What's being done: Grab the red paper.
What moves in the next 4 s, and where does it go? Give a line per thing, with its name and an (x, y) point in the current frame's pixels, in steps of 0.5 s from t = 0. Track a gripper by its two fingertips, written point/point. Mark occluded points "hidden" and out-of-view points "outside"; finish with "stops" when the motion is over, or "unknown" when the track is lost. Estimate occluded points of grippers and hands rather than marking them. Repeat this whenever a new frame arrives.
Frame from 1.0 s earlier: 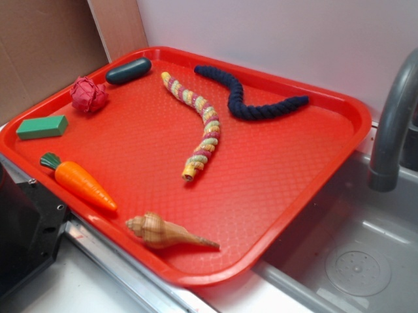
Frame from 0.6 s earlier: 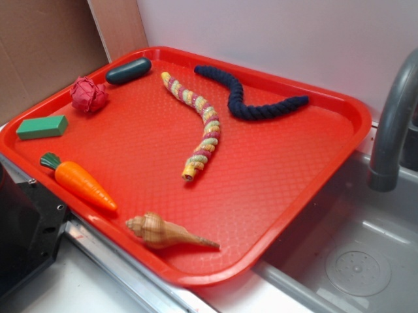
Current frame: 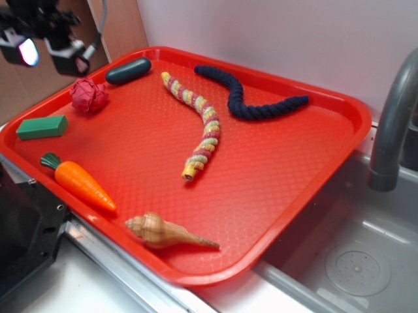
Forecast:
crumpled red paper: (89, 95) (89, 95) (88, 93) (97, 90) (104, 88) (105, 87) (105, 87) (92, 53) (82, 1)
robot's right gripper: (39, 67)/(80, 75) (58, 96)/(96, 102) (70, 97)/(107, 104) (85, 98)/(120, 104) (93, 98)/(123, 104) (99, 99)/(120, 103) (98, 101)/(119, 105) (81, 79)/(100, 82) (59, 6)/(76, 9)

